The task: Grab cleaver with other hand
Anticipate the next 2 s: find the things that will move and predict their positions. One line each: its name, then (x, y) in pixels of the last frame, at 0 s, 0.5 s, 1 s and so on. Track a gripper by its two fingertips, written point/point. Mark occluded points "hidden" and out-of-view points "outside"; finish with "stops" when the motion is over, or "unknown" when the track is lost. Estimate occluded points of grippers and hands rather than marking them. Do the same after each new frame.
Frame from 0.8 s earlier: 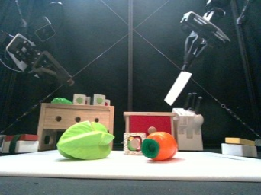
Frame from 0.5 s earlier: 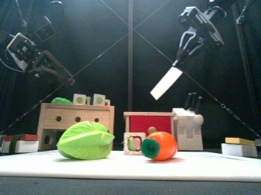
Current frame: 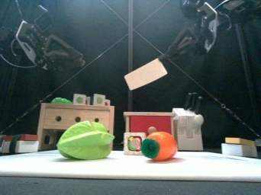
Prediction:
wooden cleaver with black handle: (149, 72) (142, 71) (134, 71) (133, 72) (132, 82)
left gripper: (84, 55)/(84, 64) (97, 64)/(96, 72) (110, 73)/(108, 79) (114, 76)/(112, 78) (115, 81)/(114, 83)
right gripper: (166, 55)/(169, 57) (160, 53)/(163, 55) (153, 51)/(157, 54) (153, 53)/(156, 57) (156, 73)/(158, 75)

